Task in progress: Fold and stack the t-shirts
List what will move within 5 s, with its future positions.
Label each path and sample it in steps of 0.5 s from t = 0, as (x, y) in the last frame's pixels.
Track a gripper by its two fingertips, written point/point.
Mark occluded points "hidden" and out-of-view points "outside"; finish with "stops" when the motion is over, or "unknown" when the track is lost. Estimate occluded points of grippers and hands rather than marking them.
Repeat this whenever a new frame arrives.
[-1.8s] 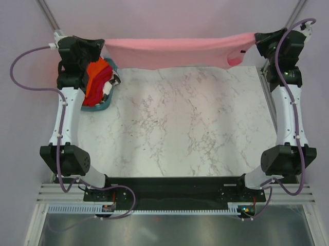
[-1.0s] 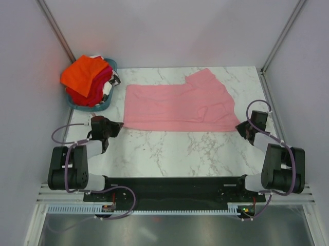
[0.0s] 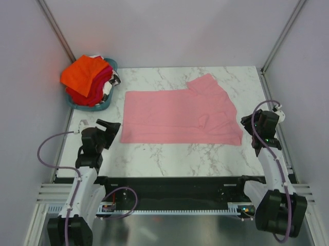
robot's left gripper: (113, 136)/(119, 124) (139, 112)/(150, 105) (137, 96)/(148, 90) (136, 91)/(146, 85) (133, 91)/(142, 84) (129, 92)/(139, 85) (127, 94)/(137, 88) (125, 93)/(134, 89) (126, 93)/(134, 89) (130, 92)/(131, 91) (127, 93)/(133, 91)
robot's right gripper: (243, 118)/(247, 124) (223, 107)/(228, 111) (217, 83)/(223, 86) (210, 75)/(217, 79) (209, 74)/(214, 77) (209, 76)/(211, 77) (211, 78)/(211, 78) (212, 79)/(212, 79) (212, 79)/(212, 79) (216, 77)/(216, 77) (219, 73)/(219, 73)

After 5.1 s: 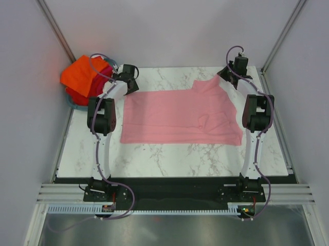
pink t-shirt: (183, 115) (183, 115) (183, 115) (183, 115) (183, 115) (183, 114) (183, 115) (182, 118) (181, 122) (181, 124) (181, 125)
robot's left gripper: (128, 93)/(135, 90) (128, 91)/(135, 88) (123, 93)/(129, 91) (126, 94)/(129, 93) (128, 93)/(128, 93) (129, 91)/(129, 91) (128, 93)/(128, 93) (127, 92)/(127, 92) (127, 96)/(127, 96) (126, 101)/(126, 101) (116, 113)/(124, 106)
robot's right gripper: (219, 74)/(219, 74) (219, 73)/(219, 73) (219, 73)/(219, 73) (219, 73)/(219, 73) (219, 71)/(219, 71) (220, 69)/(220, 69) (222, 78)/(222, 78) (228, 84)/(228, 84) (231, 95)/(231, 95) (234, 109)/(234, 109) (234, 119)/(240, 125)

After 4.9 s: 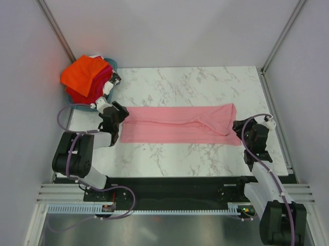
robot's left gripper: (117, 114)/(125, 107) (130, 103)/(139, 98) (167, 106)/(175, 105) (177, 113)/(184, 112) (181, 114)/(188, 113) (189, 119)/(196, 119) (193, 132)/(200, 130) (196, 133)/(203, 130) (203, 131)/(203, 131) (200, 132)/(204, 131) (200, 133)/(206, 131)
robot's right gripper: (234, 122)/(240, 127) (212, 109)/(217, 111) (203, 112)/(209, 114) (203, 116)/(203, 116) (197, 128)/(202, 130) (212, 120)/(218, 123) (225, 120)/(228, 123) (225, 119)/(228, 122) (226, 119)/(229, 121) (223, 122)/(226, 125) (223, 122)/(227, 125)

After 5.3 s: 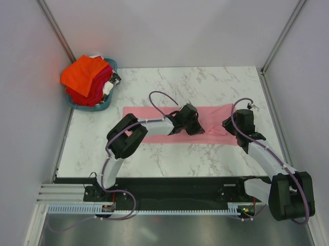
robot's left gripper: (204, 132)/(204, 132) (200, 131)/(200, 131) (195, 134)/(195, 134) (194, 134)/(194, 134) (192, 134)/(193, 134) (176, 118)/(185, 117) (136, 111)/(152, 110) (131, 116)/(144, 114) (129, 116)/(141, 113) (130, 116)/(138, 114) (133, 115)/(133, 115)
robot's right gripper: (224, 122)/(227, 125) (221, 125)/(225, 128) (220, 127)/(225, 130) (221, 122)/(227, 126) (216, 134)/(222, 137) (221, 128)/(226, 131) (219, 126)/(226, 130) (219, 129)/(223, 131) (222, 128)/(222, 128) stops

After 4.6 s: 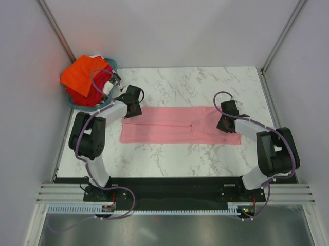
pink t-shirt: (181, 125) (181, 124) (181, 120) (185, 121) (192, 127) (192, 131) (192, 131) (192, 131) (192, 131) (191, 127) (185, 119)
robot's left gripper: (130, 116)/(137, 114) (133, 116)/(133, 116) (136, 117)/(136, 117) (152, 136)/(152, 136) (180, 163)/(180, 163) (179, 163)/(179, 163) (162, 121)/(168, 120) (174, 102)/(178, 101) (177, 102)/(180, 101) (174, 96)/(177, 95) (166, 89)/(170, 86)
robot's right gripper: (221, 128)/(221, 128) (221, 128)/(221, 128) (219, 117)/(219, 117) (215, 101)/(215, 101) (206, 92)/(206, 92) (197, 91)/(199, 92) (205, 83)/(211, 85) (216, 99)/(216, 99) (213, 100)/(213, 100) (207, 94)/(207, 94) (203, 87)/(207, 89)

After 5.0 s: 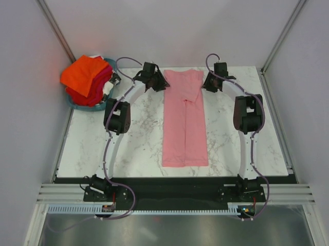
pink t-shirt: (185, 119) (185, 119) (185, 119) (185, 119) (185, 119) (185, 119) (184, 114) (184, 106) (184, 102) stops
robot's left gripper: (166, 89)/(170, 86) (159, 116)/(163, 114) (159, 159)/(165, 159) (158, 168)/(165, 167) (161, 166)/(166, 165) (164, 164)/(165, 164) (165, 160)/(165, 160) (165, 125)/(165, 125) (167, 106)/(167, 106) (168, 102)/(168, 102) (166, 103)/(172, 100)
robot's right gripper: (203, 87)/(207, 89) (200, 119)/(205, 121) (202, 154)/(207, 155) (202, 163)/(207, 164) (204, 164)/(209, 165) (206, 165)/(206, 165) (205, 156)/(205, 156) (203, 122)/(203, 122) (206, 107)/(206, 107) (204, 102)/(204, 102) (203, 98)/(208, 100)

